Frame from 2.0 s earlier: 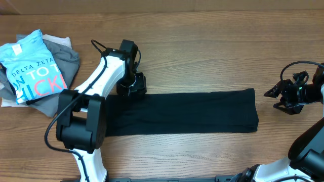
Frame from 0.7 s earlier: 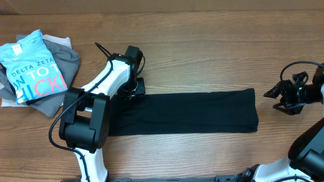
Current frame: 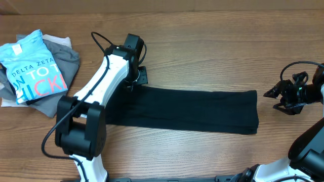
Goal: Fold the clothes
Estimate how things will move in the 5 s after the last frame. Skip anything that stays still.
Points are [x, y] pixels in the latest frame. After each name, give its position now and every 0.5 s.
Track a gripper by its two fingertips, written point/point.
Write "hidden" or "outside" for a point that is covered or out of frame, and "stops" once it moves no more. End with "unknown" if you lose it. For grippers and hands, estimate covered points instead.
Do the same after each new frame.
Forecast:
black shirt: [177, 108] [177, 108] [179, 109] [179, 109] [179, 109] [178, 109] [178, 109] [177, 109] [189, 107] [181, 106] [174, 106]
robot's left gripper: [137, 86]/[137, 86] [139, 87]/[140, 87] [140, 85]/[147, 84] [137, 98]/[142, 98] [122, 100]/[130, 97] [123, 101]/[134, 97] [123, 101]/[134, 96] [122, 101]/[136, 96] [121, 100]/[135, 95] [117, 98]/[131, 92] [117, 99]/[131, 93]
robot's right gripper: [264, 96]/[273, 107] [264, 96]/[274, 107] [264, 96]/[273, 107] [259, 101]/[271, 114] [245, 110]/[257, 120] [239, 114]/[252, 121] [245, 111]/[262, 120] [244, 115]/[246, 116] [257, 111]/[257, 111] [236, 99]/[236, 99] [208, 97]/[209, 97]

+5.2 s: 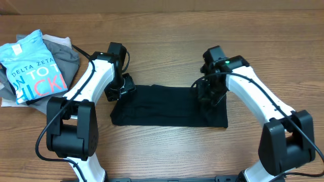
black shirt: [172, 106] [171, 106] [171, 106] [171, 106] [171, 106] [171, 106] [171, 106] [171, 106] [169, 106] [154, 103] [150, 102]
robot's left gripper: [117, 99]/[131, 93] [117, 99]/[131, 93] [116, 101]/[131, 95] [115, 103]/[131, 97] [114, 105]/[131, 99] [111, 103]/[131, 98] [120, 101]/[140, 100] [116, 101]/[136, 102] [124, 110]/[130, 110] [93, 81]/[96, 81] [84, 84]/[106, 81]
robot's right gripper: [200, 100]/[201, 100] [188, 102]/[196, 102] [198, 101]/[206, 102] [198, 115]/[206, 116] [183, 116]/[192, 116] [204, 93]/[222, 95] [203, 92]/[224, 95] stops

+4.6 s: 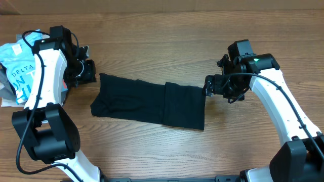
black shirt: [150, 102] [150, 102] [150, 102] [143, 99] [137, 95] [151, 98] [157, 100] stops
robot's left gripper: [91, 82]/[97, 81] [87, 84]/[108, 82] [103, 94]/[119, 93] [113, 98]/[114, 98] [102, 75]/[103, 75] [156, 84]/[158, 84] [158, 91]/[160, 92] [160, 87]/[171, 90] [127, 72]/[140, 68] [127, 91]/[142, 88] [125, 103]/[139, 99]
robot's right gripper: [203, 93]/[224, 96] [202, 93]/[225, 96] [201, 92]/[224, 95] [202, 93]/[224, 96] [201, 92]/[224, 95] [202, 93]/[224, 95] [202, 93]/[224, 96] [201, 92]/[223, 95] [161, 101]/[166, 100] [171, 118]/[180, 118] [194, 113]/[202, 113]

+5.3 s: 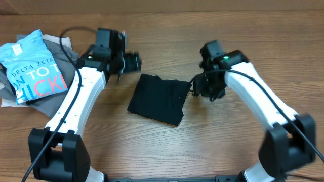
black shirt: [158, 99] [158, 99] [157, 109] [156, 115] [156, 115] [156, 115] [156, 115] [156, 115] [157, 118] [153, 118] [96, 65]
robot's left gripper: [124, 61]/[140, 58] [138, 75]/[151, 75] [123, 107]/[135, 107] [126, 112]/[126, 112] [136, 107]/[136, 107] [133, 110]/[133, 110] [132, 79]/[154, 82] [146, 93]/[161, 97] [156, 101]/[162, 102] [156, 105]/[157, 105] [102, 53]/[103, 53]
robot's right gripper: [192, 93]/[205, 94] [169, 108]/[180, 108] [176, 121]/[189, 122] [195, 110]/[210, 110] [195, 110]/[211, 110] [196, 111]/[212, 112] [195, 112]/[213, 112] [195, 112]/[213, 112] [196, 113]/[214, 113] [196, 113]/[214, 114] [209, 107]/[227, 111]

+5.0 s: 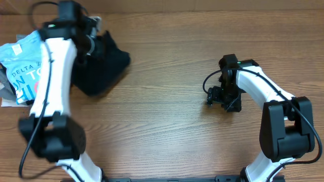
black shirt: [96, 65] [44, 55] [33, 59] [26, 62] [22, 63] [19, 63] stops
robot's left gripper: [102, 53]/[103, 53] [33, 38]/[34, 38] [17, 43]/[18, 42] [1, 58]/[11, 53] outside/[14, 54] outside/[25, 18] [95, 64]/[122, 66] [86, 64]/[116, 67] [71, 102]/[104, 101] [72, 106]/[104, 105] [72, 106]/[104, 105]
robot's right gripper: [209, 107]/[227, 111] [209, 107]/[228, 111] [210, 108]/[228, 112] [210, 108]/[228, 112] [209, 108]/[229, 113] [198, 93]/[219, 99] [203, 54]/[225, 60] [222, 51]/[248, 56] [236, 90]/[264, 95] [231, 91]/[258, 96] [234, 96]/[262, 98]

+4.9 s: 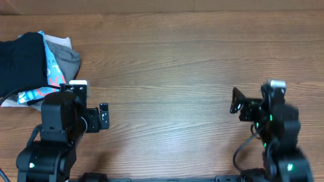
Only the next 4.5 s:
robot's left gripper: [72, 106]/[104, 105] [72, 106]/[104, 105] [72, 106]/[104, 105] [72, 106]/[104, 105] [70, 112]/[103, 111] [82, 110]/[110, 108] [87, 108]/[113, 106] stops
robot's right gripper: [235, 91]/[263, 93] [235, 102]/[263, 101] [229, 104]/[256, 102] stops

